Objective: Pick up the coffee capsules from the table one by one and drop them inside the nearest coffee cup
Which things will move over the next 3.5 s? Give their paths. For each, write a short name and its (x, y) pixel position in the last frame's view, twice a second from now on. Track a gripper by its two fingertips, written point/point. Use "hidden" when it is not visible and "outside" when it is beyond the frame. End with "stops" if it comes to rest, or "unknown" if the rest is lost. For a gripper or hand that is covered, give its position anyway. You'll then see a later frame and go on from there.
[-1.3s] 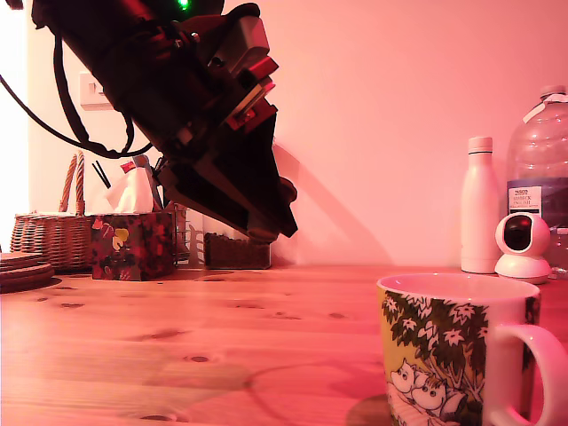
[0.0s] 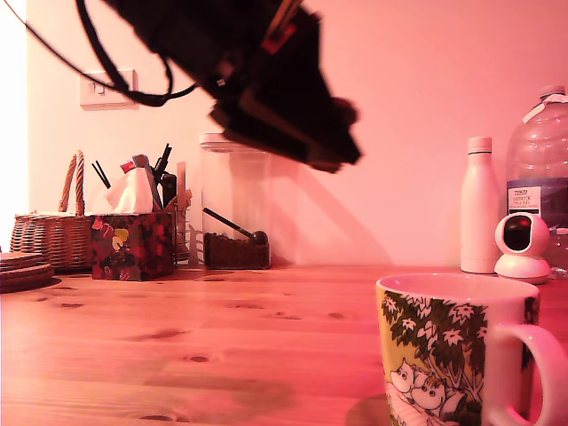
dark coffee capsule: (335, 131) (366, 144) (397, 157) (426, 171) (447, 191) (469, 212) hidden hidden
black robot gripper: (356, 163)/(335, 171) (387, 180)/(364, 186) (419, 196)/(393, 200) (448, 214)/(420, 215) (469, 235)/(439, 234) (491, 256)/(459, 253) (508, 261)/(444, 254) (530, 212)/(480, 211)

